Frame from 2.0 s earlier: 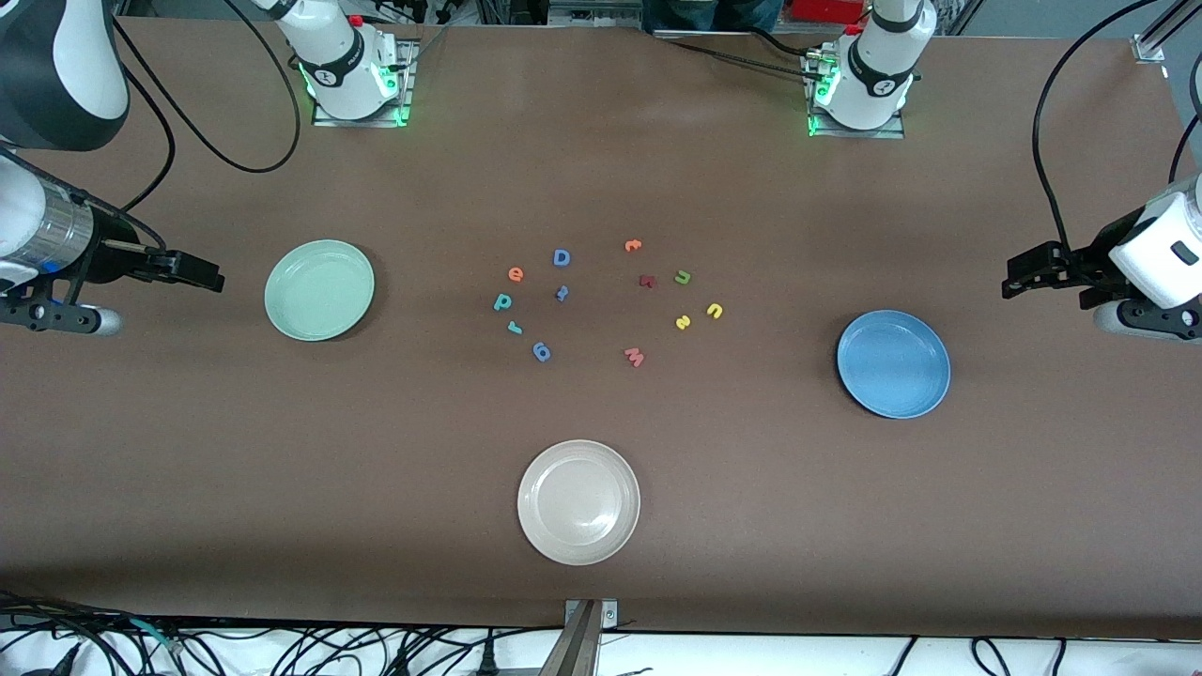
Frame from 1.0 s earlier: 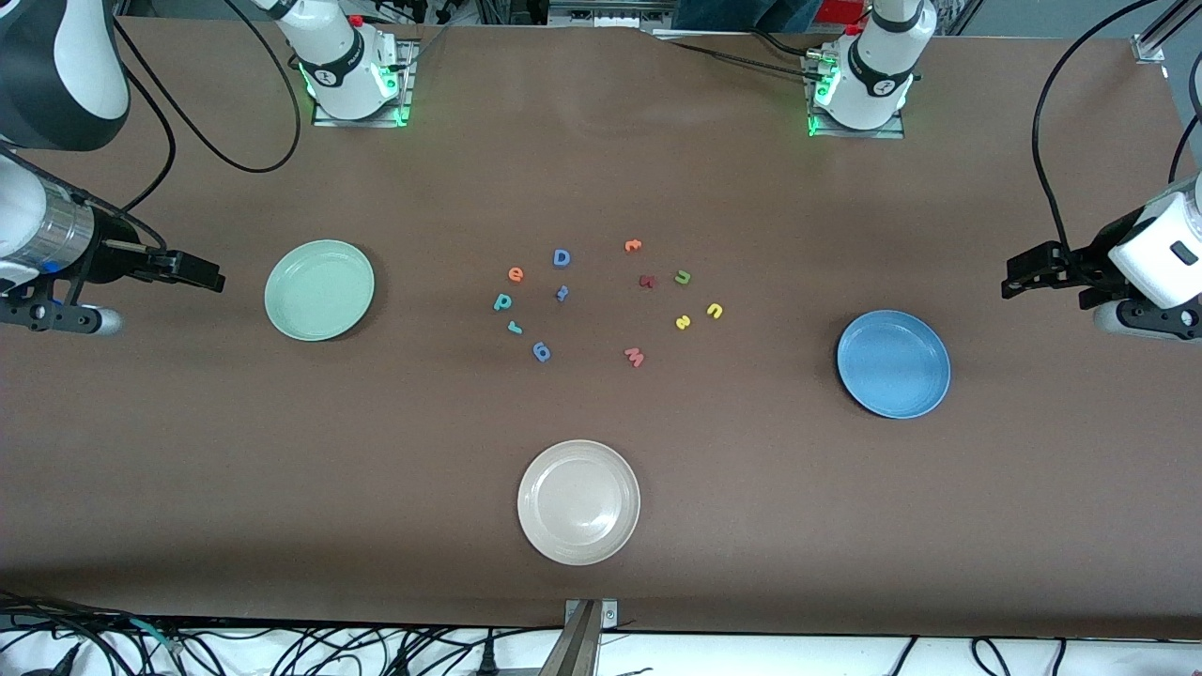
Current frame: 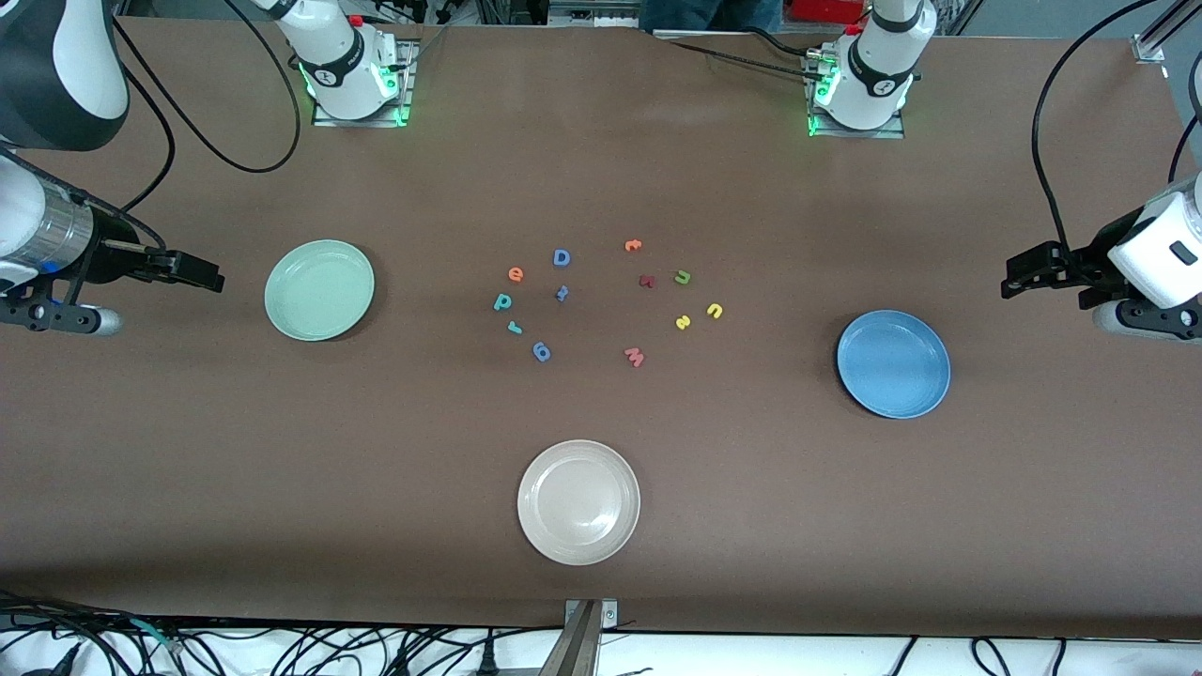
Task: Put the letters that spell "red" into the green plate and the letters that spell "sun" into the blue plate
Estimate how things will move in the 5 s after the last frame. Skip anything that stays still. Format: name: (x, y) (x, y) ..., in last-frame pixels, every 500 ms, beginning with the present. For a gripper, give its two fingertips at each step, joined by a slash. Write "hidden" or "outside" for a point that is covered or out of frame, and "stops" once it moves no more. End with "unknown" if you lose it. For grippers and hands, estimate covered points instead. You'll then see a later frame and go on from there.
robot's left gripper: (1005, 290)/(1078, 300) (1005, 291)/(1077, 301) (990, 303)/(1058, 312) (924, 322)/(983, 333) (805, 341)/(859, 360) (719, 348)/(772, 368) (695, 315)/(742, 333) (689, 298)/(734, 317) stops
robot's right gripper: (156, 277)/(219, 286) (152, 277)/(216, 286) (153, 278)/(216, 287) (164, 276)/(225, 290) (247, 271)/(302, 297) (363, 286)/(410, 318) (438, 296)/(477, 331) (458, 286)/(494, 317) (476, 280)/(510, 308) (488, 282)/(520, 308) (487, 286)/(516, 309)

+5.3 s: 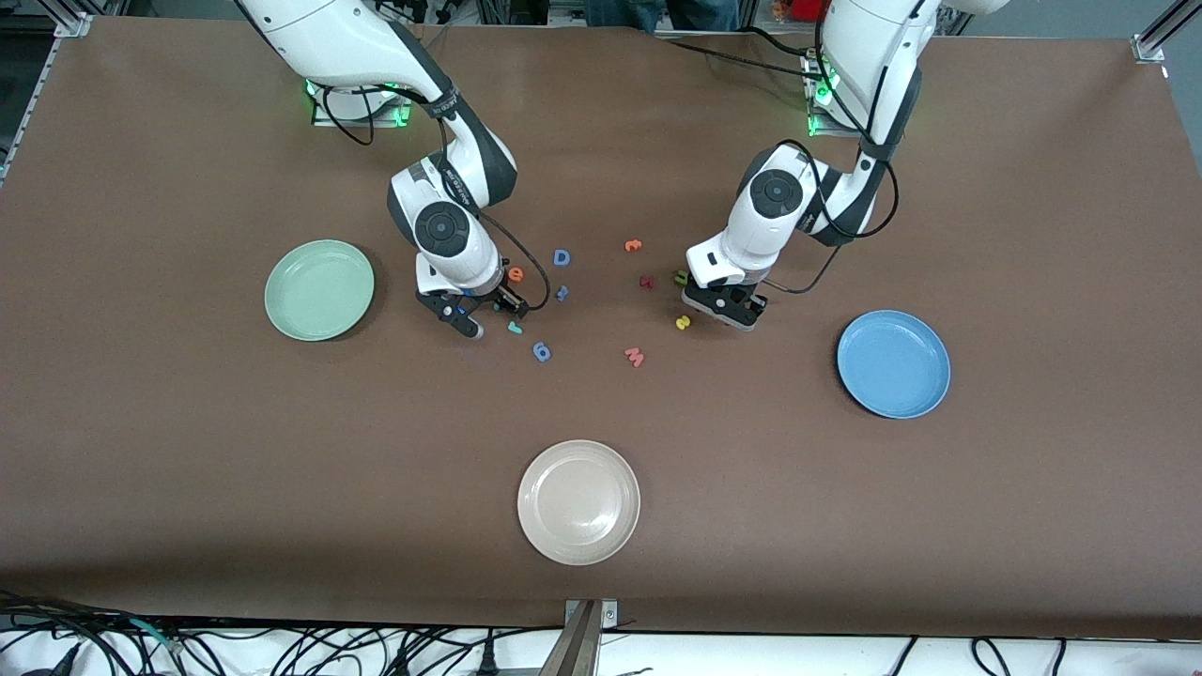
teal letter d: (501, 302) hidden hidden hidden hidden hidden hidden hidden (345, 287) (307, 261) (316, 260)
yellow letter n: hidden hidden (716, 315) hidden hidden hidden hidden (886, 376) stops
robot's left gripper: (700, 308)/(727, 321) (704, 312)/(718, 319) (706, 314)/(719, 319) (769, 342)/(784, 347) (870, 369)/(884, 375) (882, 369)/(897, 375) (872, 368)/(918, 388) (768, 350)/(813, 374) (688, 329)/(736, 346) (672, 331)/(719, 344) (658, 322)/(702, 334)
robot's right gripper: (486, 288)/(516, 310) (483, 290)/(513, 312) (483, 291)/(513, 313) (484, 292)/(512, 312) (487, 297)/(510, 313) (495, 304)/(505, 311) (486, 306)/(496, 313) (431, 299)/(442, 306) (331, 292)/(344, 298) (298, 266)/(311, 270) (308, 258)/(320, 263)

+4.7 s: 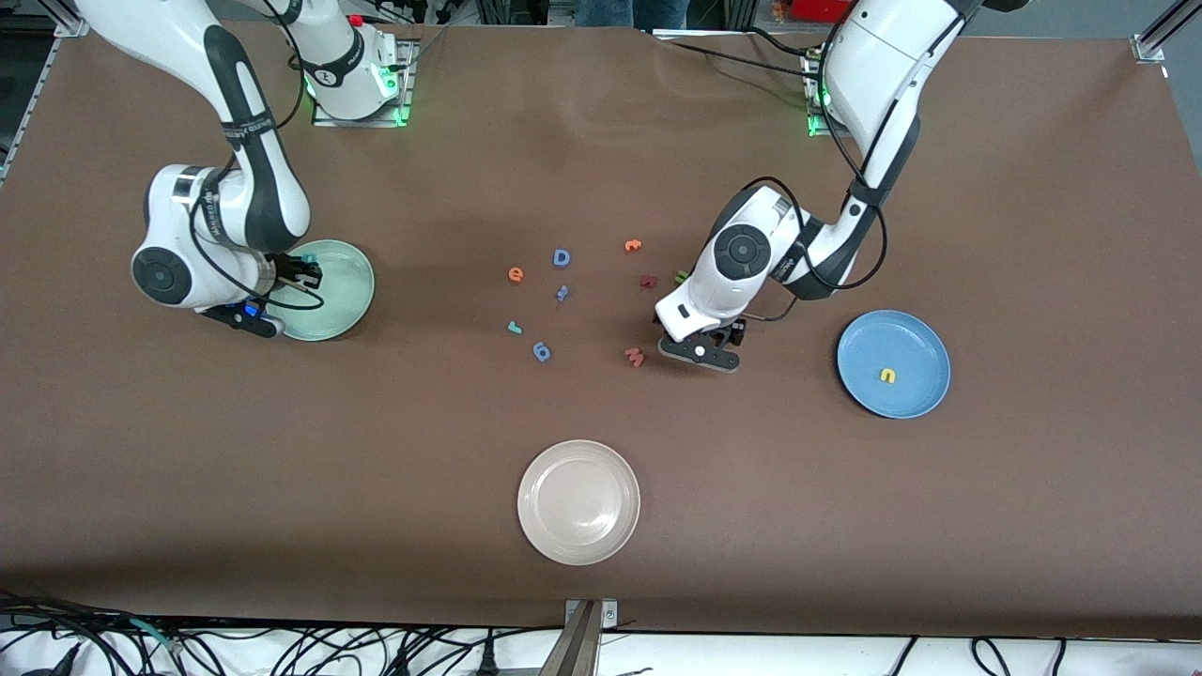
robot's left gripper: (668, 329)/(714, 342) (659, 323)/(702, 333) (665, 329)/(700, 336) (667, 330)/(695, 335) (667, 328)/(697, 333) (668, 322)/(697, 327) (668, 322)/(684, 324) (669, 322)/(682, 324) (710, 342)/(724, 344) (827, 376)/(843, 378) (880, 380)/(904, 385)
robot's right gripper: (301, 263)/(314, 268) (309, 257)/(321, 262) (299, 255)/(328, 267) (291, 249)/(330, 266) (358, 253)/(401, 278) (433, 263)/(471, 292) (480, 276)/(513, 305) (502, 265)/(533, 294) (505, 270)/(529, 291) stops

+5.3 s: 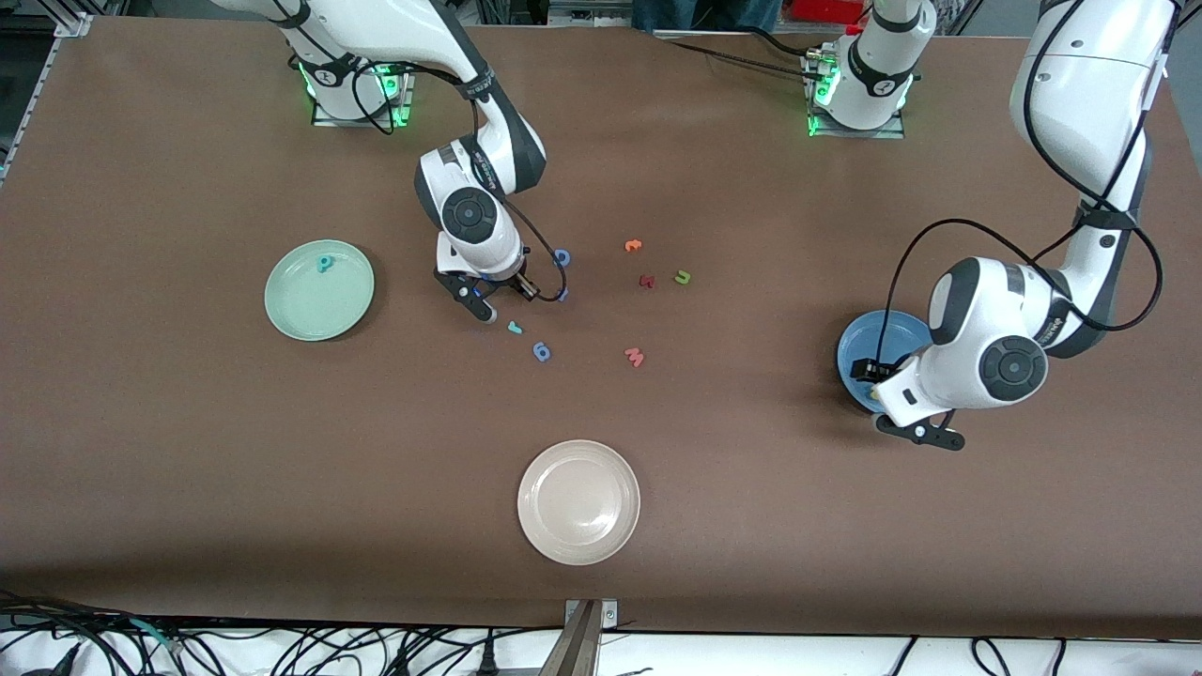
robot's left gripper: (862, 376)/(907, 387) (763, 351)/(813, 368) (700, 301)/(746, 319) (678, 276)/(724, 293) (672, 268)/(715, 285) (667, 266)/(710, 283) (663, 262)/(705, 279) (664, 263)/(702, 278) (675, 278)/(692, 283) (676, 278)/(691, 283) (676, 287)/(691, 292)
robot's right gripper: (514, 281)/(520, 286) (488, 278)/(492, 282) (471, 272)/(475, 276) (465, 266)/(486, 284) (474, 258)/(509, 291) (494, 267)/(526, 298) (498, 266)/(528, 296) (503, 268)/(528, 295) (512, 276)/(522, 286) (506, 273)/(516, 283) (419, 252)/(431, 261)

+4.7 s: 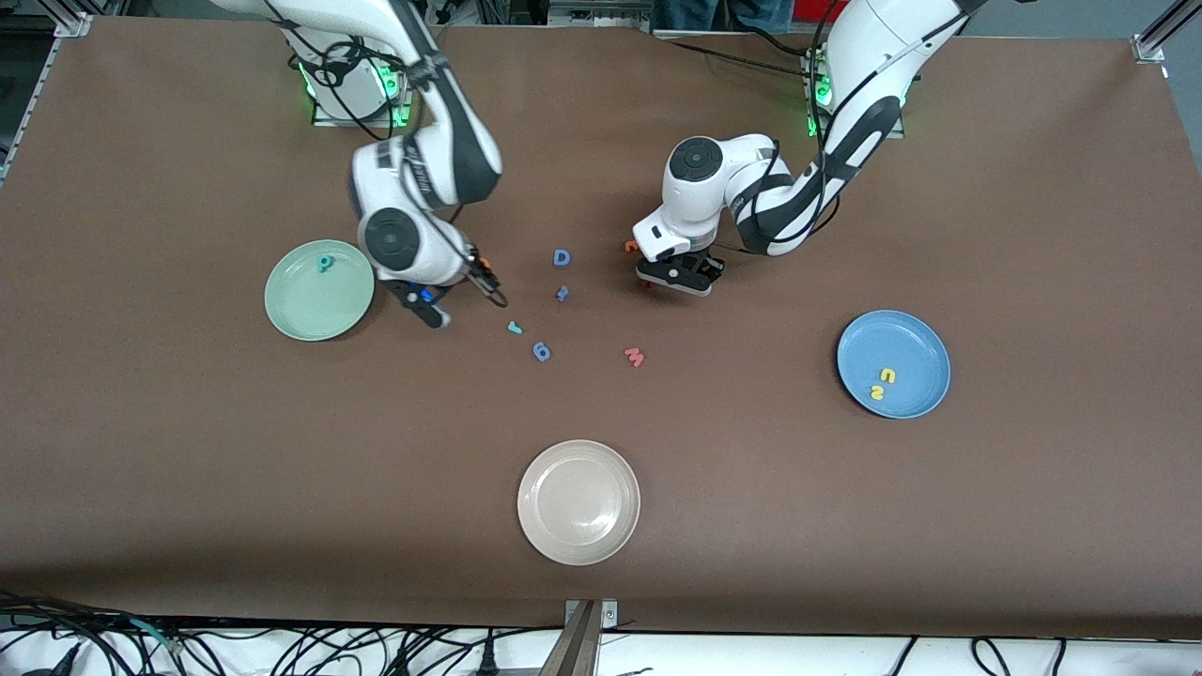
orange letter e: hidden (353, 265) hidden hidden hidden hidden (327, 299) stops
robot's left gripper: (676, 280)/(691, 284) (678, 291)/(692, 295) (701, 307)/(715, 310) (759, 345)/(775, 349) (865, 378)/(881, 383) (893, 376)/(918, 383) (915, 375)/(968, 387) (994, 358)/(1057, 363) (984, 344)/(1053, 337) (1005, 321)/(1072, 306) (1010, 286)/(1078, 274)
robot's right gripper: (476, 263)/(487, 273) (363, 262)/(376, 270) (296, 279)/(310, 284) (301, 290)/(317, 295) (301, 290)/(331, 301) (387, 293)/(413, 307) (463, 316)/(485, 333) (494, 318)/(515, 336) (504, 324)/(521, 339) stops

